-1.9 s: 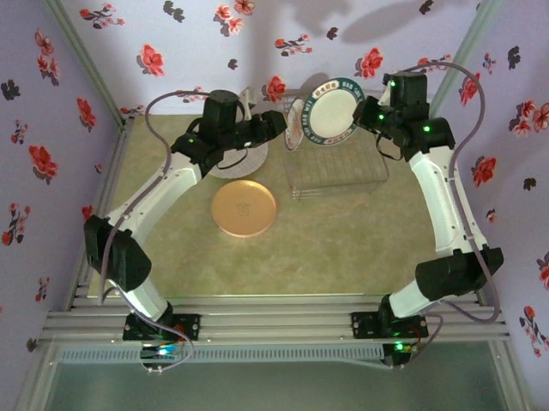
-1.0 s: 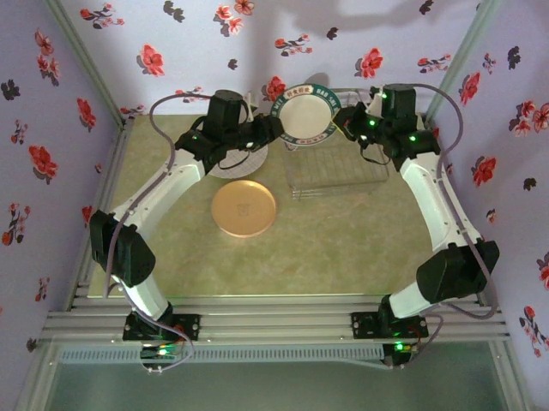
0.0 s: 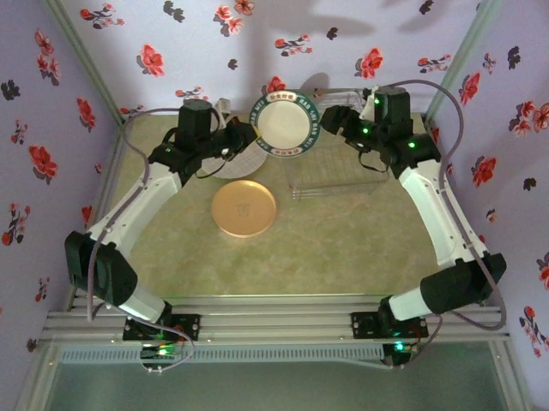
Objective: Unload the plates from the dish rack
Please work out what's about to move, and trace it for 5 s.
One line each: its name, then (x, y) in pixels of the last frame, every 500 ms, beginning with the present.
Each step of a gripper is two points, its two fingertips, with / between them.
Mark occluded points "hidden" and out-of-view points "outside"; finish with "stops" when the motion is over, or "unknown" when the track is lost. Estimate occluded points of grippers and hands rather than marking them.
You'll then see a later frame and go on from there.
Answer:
white plate with green lettered rim: (285, 123) (255, 161) (246, 200) (242, 209) stops
robot's left gripper: (258, 134)/(258, 133) (230, 171)/(230, 171) (225, 210)/(225, 210) (219, 216)/(220, 216) (221, 214)/(221, 214) (217, 215)/(225, 208) (215, 216)/(227, 209) (206, 197)/(222, 190) (191, 152)/(206, 143) (185, 137)/(200, 128) (179, 138)/(193, 130)
robot's right gripper: (324, 119)/(342, 131) (301, 144)/(329, 142) (291, 164)/(319, 154) (289, 165)/(317, 155) (288, 166)/(316, 156) (288, 166)/(316, 156) (287, 165)/(315, 156) (307, 136)/(340, 135) (313, 117)/(340, 120) (303, 115)/(323, 117) (302, 119)/(317, 119)

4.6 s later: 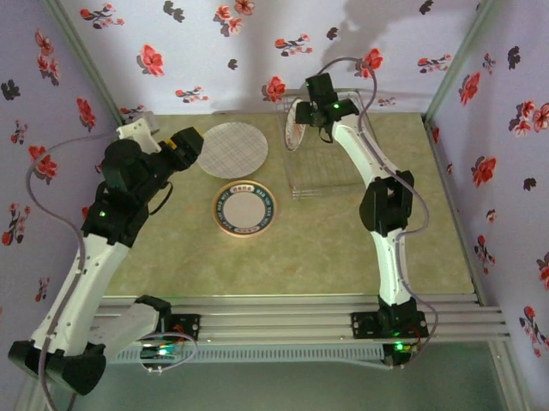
white plate with orange sunburst: (295, 124) (295, 124) (295, 124) (295, 124) (300, 113) (313, 99) (307, 105) (297, 117) (290, 126) (288, 132) (255, 166)
robot's left gripper: (183, 137)/(198, 129) (178, 139)/(192, 131) (175, 144)/(190, 136) (176, 145)/(190, 138) (176, 145)/(190, 138) (181, 144)/(195, 136) (231, 140)/(246, 132) (263, 146)/(276, 137) (269, 139)/(270, 139) (263, 143)/(264, 142) (233, 177)/(234, 176)
robot's right gripper: (302, 115)/(322, 116) (302, 119)/(315, 119) (302, 117)/(309, 117) (305, 118)/(306, 118) (302, 109)/(304, 109) (323, 83)/(325, 83) (356, 97)/(358, 97) (327, 122)/(328, 123) (318, 127)/(319, 128) (309, 125)/(324, 136) (308, 162)/(332, 159)

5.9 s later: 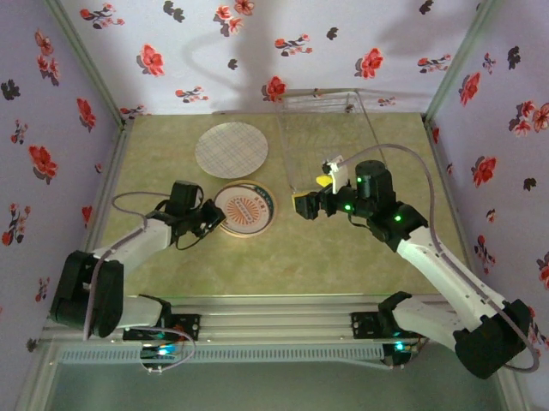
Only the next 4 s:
robot's left gripper: (223, 218)/(224, 217) (225, 215)/(227, 213) (221, 219)/(229, 212) (214, 220)/(226, 212) (177, 208)/(203, 189) (141, 221)/(170, 202) (136, 222)/(168, 215) (145, 205)/(176, 201) (148, 208)/(177, 203)
robot's right gripper: (294, 197)/(316, 181) (291, 195)/(313, 180) (290, 195)/(312, 179) (290, 191)/(313, 176) (379, 168)/(414, 177) (377, 210)/(407, 218) (368, 190)/(397, 195) stops

